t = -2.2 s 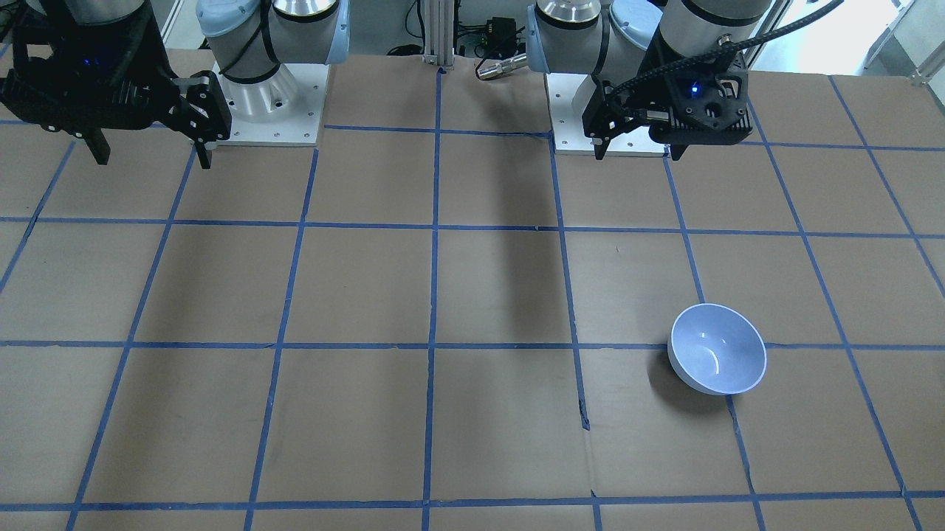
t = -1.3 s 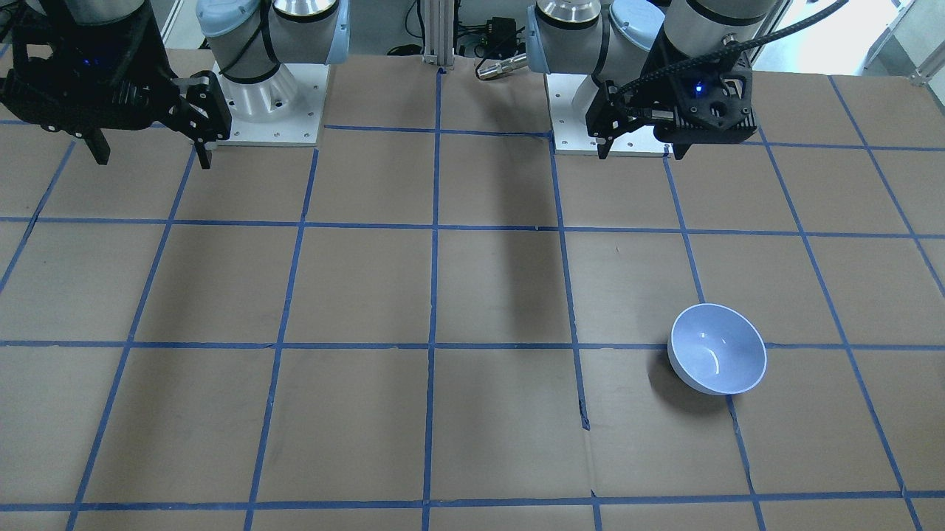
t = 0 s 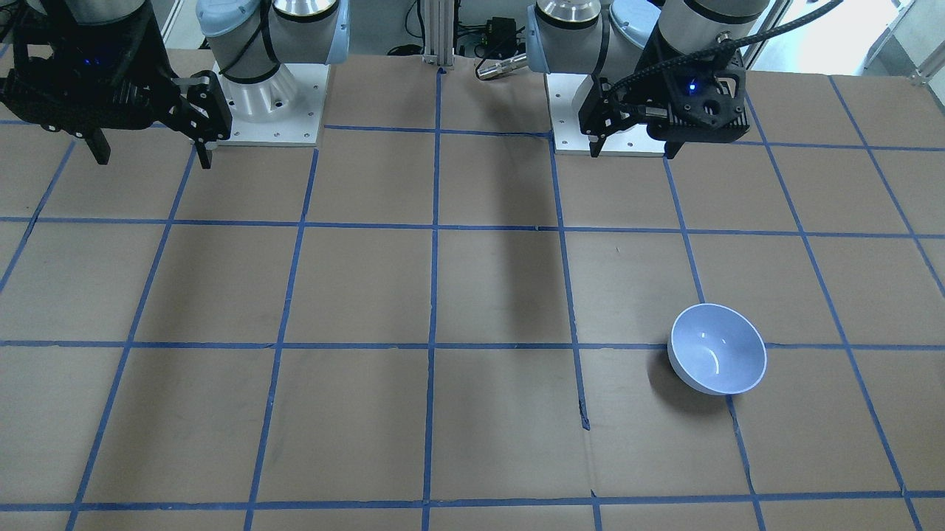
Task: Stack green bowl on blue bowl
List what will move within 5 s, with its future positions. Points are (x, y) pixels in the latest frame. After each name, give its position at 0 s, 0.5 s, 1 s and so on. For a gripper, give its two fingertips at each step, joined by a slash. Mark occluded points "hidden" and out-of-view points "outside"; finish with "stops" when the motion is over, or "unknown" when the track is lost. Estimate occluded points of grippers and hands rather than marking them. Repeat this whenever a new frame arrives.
robot's left gripper: (664, 155)/(596, 153) (676, 165)/(607, 157) (782, 195)/(712, 175) (891, 245)/(824, 210) outside/(920, 252) outside outside outside outside outside outside

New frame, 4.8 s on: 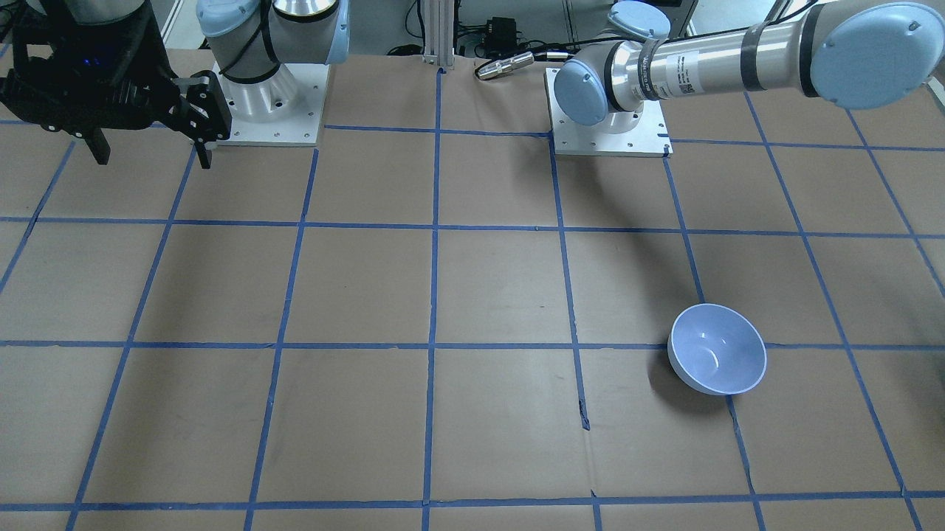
green bowl: hidden hidden hidden hidden hidden hidden (943, 395) (867, 372) (810, 359) (765, 351) (735, 349)
robot's left gripper: outside outside outside outside outside outside (915, 361)/(911, 358) (812, 335)/(808, 332) (745, 325)/(741, 324) (709, 327)/(705, 325) (694, 323)/(690, 321)

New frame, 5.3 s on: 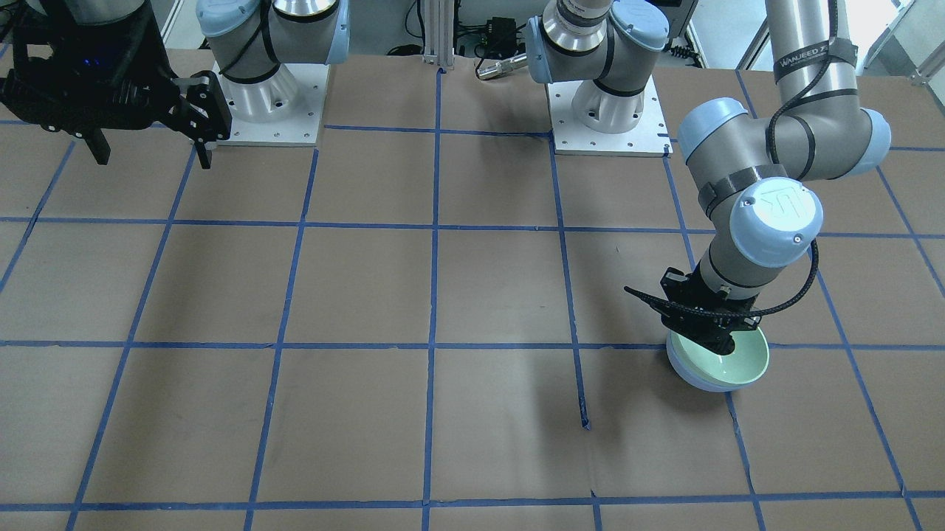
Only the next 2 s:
robot's left gripper: (699, 322)/(685, 314) (720, 316)/(664, 291) (696, 266)/(628, 253) (651, 211)/(581, 203) (683, 186)/(613, 179)

